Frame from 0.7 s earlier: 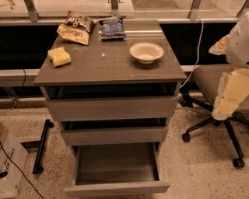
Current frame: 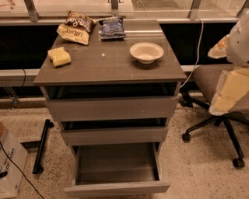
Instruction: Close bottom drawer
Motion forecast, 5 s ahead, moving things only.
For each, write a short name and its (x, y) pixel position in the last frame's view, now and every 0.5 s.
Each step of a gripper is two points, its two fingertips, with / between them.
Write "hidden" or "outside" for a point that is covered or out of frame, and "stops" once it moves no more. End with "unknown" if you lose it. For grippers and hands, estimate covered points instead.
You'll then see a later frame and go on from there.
robot gripper with yellow fingers: (209, 55)/(215, 113) (203, 78)/(207, 111) (198, 102)/(200, 110) (196, 103)/(199, 111) (188, 115)/(191, 122) (178, 133)/(180, 139) (172, 149)/(173, 157) (170, 152)/(171, 159) (165, 158)/(167, 164) (162, 166)/(164, 172) (162, 172)/(163, 177)

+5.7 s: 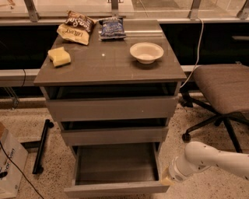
gray wooden bottom drawer: (117, 170) (117, 170) (117, 170) (117, 169) (117, 168) (117, 164) (116, 158) (116, 158) (116, 157) (116, 155) (116, 154)
robot gripper with yellow fingers: (161, 180)/(163, 184) (155, 183)/(158, 187) (153, 189)/(155, 192) (150, 190)/(153, 194) (147, 192)/(150, 195) (142, 187)/(145, 191) (139, 184)/(142, 187) (139, 174)/(141, 177) (139, 168)/(141, 171) (138, 164)/(140, 167) (137, 160)/(139, 162)

